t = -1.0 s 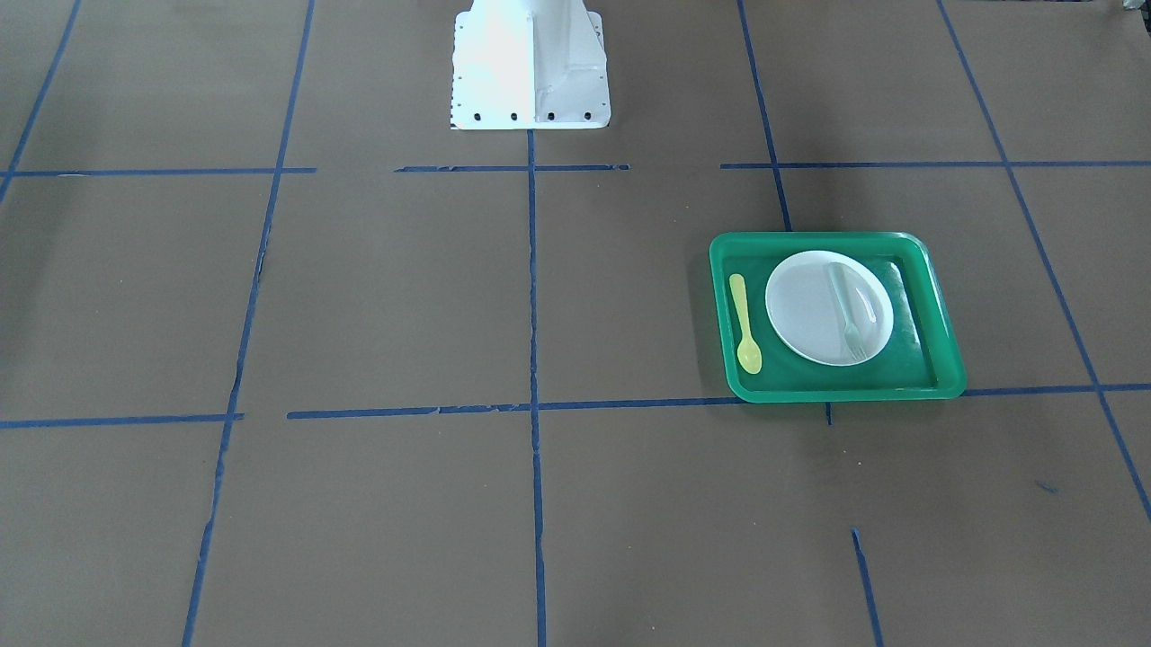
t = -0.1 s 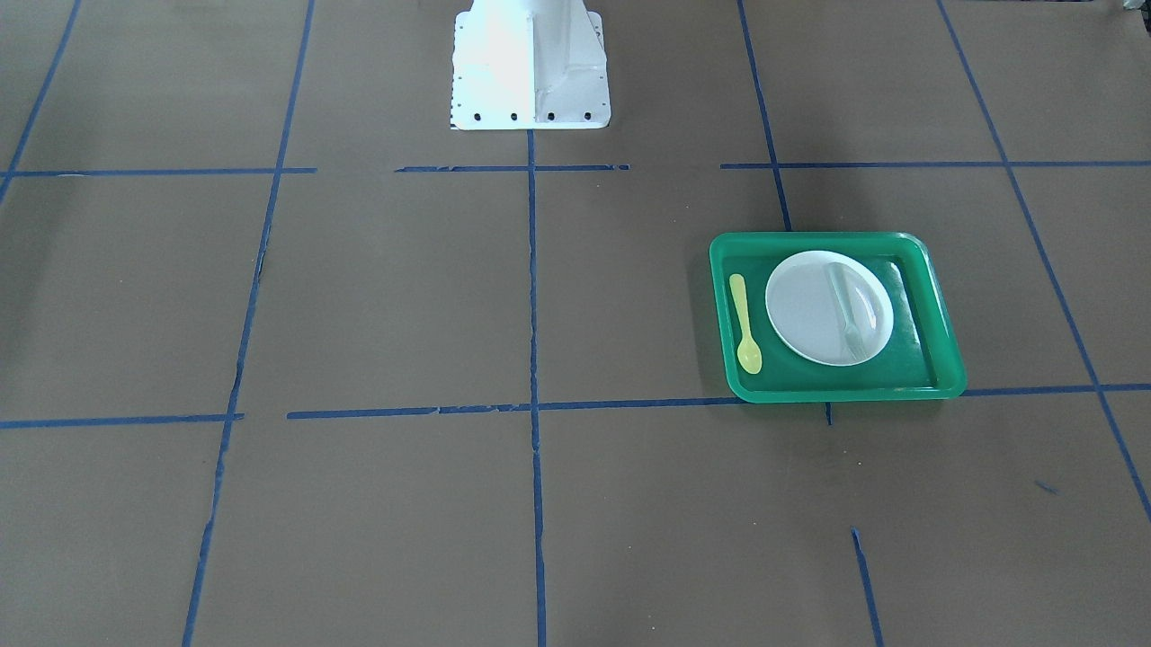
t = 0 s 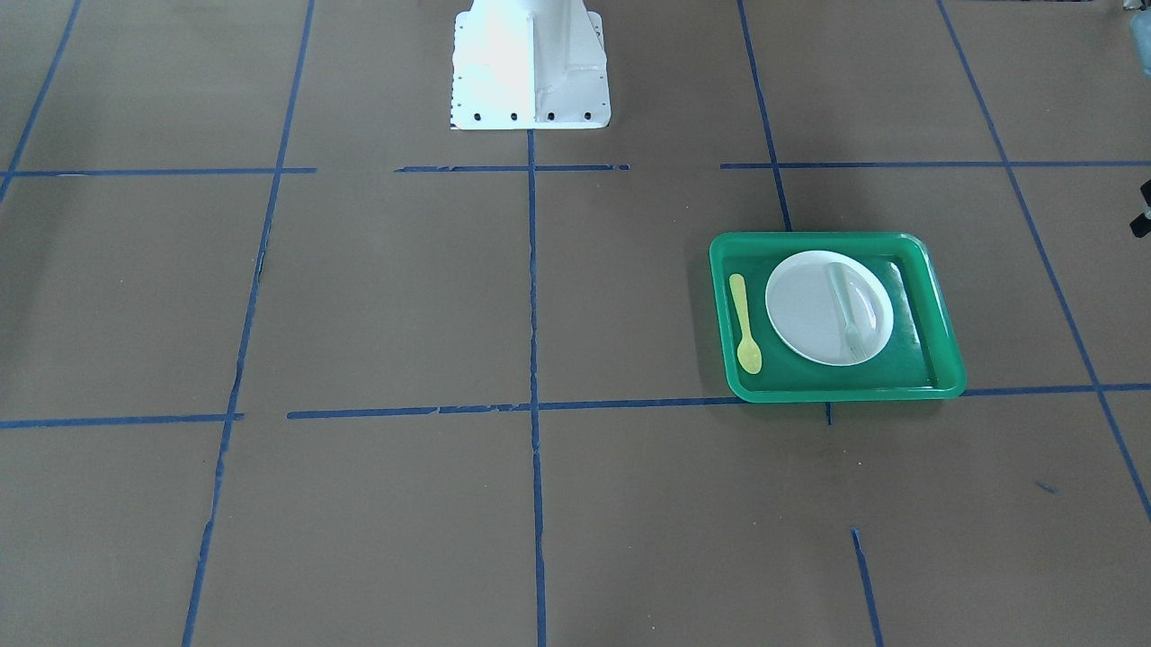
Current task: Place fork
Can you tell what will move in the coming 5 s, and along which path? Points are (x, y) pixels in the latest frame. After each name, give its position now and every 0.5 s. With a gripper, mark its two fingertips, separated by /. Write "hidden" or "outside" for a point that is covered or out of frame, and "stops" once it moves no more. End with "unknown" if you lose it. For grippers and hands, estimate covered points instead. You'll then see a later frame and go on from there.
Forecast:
pale green plastic fork: (845, 311) (845, 311) (845, 311) (845, 311) (845, 311) (845, 311) (845, 310) (845, 307) (872, 304) (902, 305) (907, 312)
robot's left gripper: outside/(1131, 235) (1024, 287)/(957, 279) (916, 309)/(856, 304) (877, 306)/(821, 302) (870, 304)/(815, 301) (867, 305)/(816, 302) (848, 306)/(828, 305) (840, 303)/(830, 302) (863, 290)/(852, 289) (918, 290)/(906, 288) (922, 296)/(910, 295)

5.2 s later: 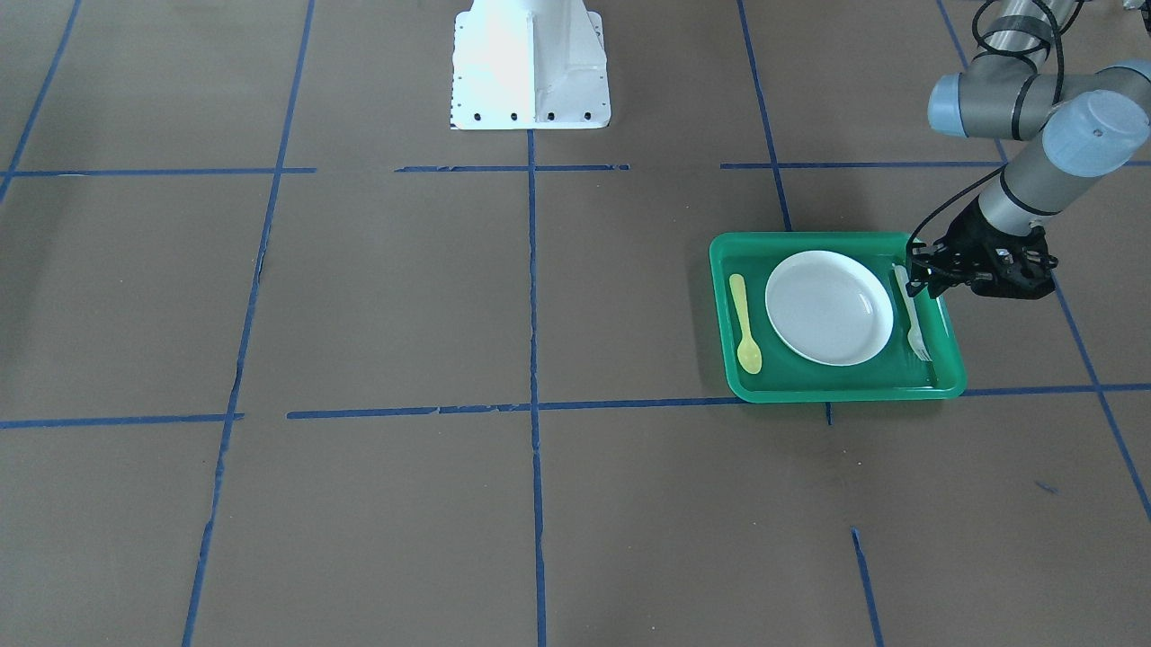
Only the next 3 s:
robot's left gripper: (924, 296)/(908, 295) (960, 291)/(906, 285) (1119, 282)/(1052, 274) outside outside stops

